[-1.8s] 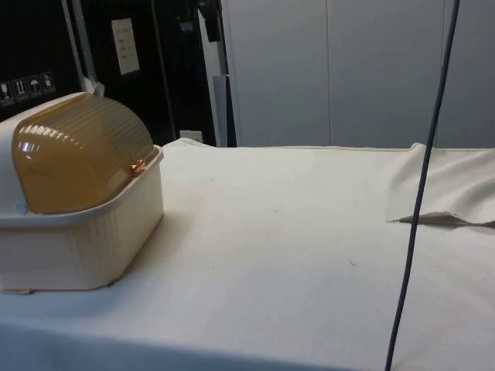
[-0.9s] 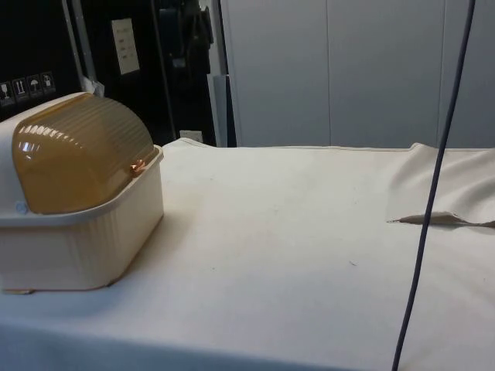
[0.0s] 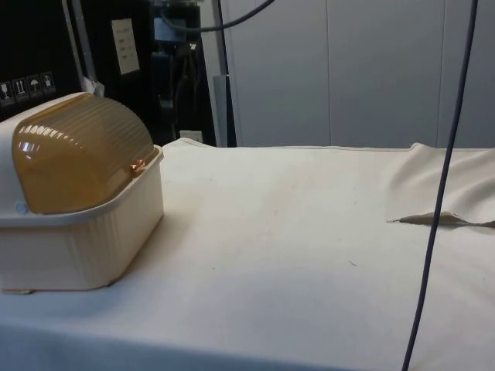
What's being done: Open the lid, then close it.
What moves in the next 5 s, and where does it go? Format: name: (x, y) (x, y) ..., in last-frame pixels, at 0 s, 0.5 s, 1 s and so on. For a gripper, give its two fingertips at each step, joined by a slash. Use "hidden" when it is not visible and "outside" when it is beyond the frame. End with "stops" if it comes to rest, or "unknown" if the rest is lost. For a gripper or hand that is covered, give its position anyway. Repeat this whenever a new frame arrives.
translucent amber lid: (81, 154) (81, 154) (81, 154) (81, 154) (81, 154) (81, 154) (81, 154) (81, 154) (78, 153) (71, 148) (64, 144)
black robot gripper: (168, 124)/(190, 109) (159, 144)/(182, 128) (157, 162)/(176, 144) (158, 168)/(171, 154) (160, 175)/(166, 163) (156, 176)/(161, 166) (151, 175)/(155, 167) (147, 174)/(152, 167) (142, 173)/(147, 166) (134, 161)/(139, 154) (125, 147)/(129, 141)

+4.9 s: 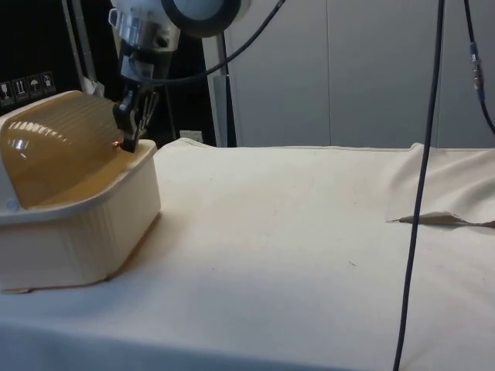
translucent amber lid: (65, 145) (61, 143) (57, 141) (55, 141) stops
black robot gripper: (128, 151)/(132, 145) (113, 134)/(118, 128) (98, 117)/(103, 112) (85, 102)/(91, 98) (73, 86)/(79, 83) (62, 70)/(68, 67) (54, 52)/(60, 50) (43, 41)/(57, 37) (28, 42)/(59, 35) (17, 52)/(56, 43) (14, 68)/(52, 57)

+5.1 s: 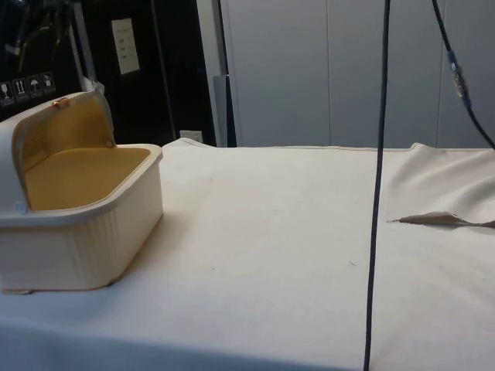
translucent amber lid: (51, 141) (51, 141) (51, 141) (51, 141) (52, 141) (54, 141) (59, 141) (65, 144) (75, 150) (81, 154) (81, 154)
black robot gripper: (13, 70)/(51, 60) (18, 79)/(39, 73) (27, 90)/(36, 85) (38, 100)/(45, 96) (47, 105)/(54, 101) (57, 109)/(64, 105) (76, 115)/(82, 110) (94, 122)/(100, 117) (114, 135)/(120, 129) (135, 149)/(140, 143) (157, 152)/(161, 146)

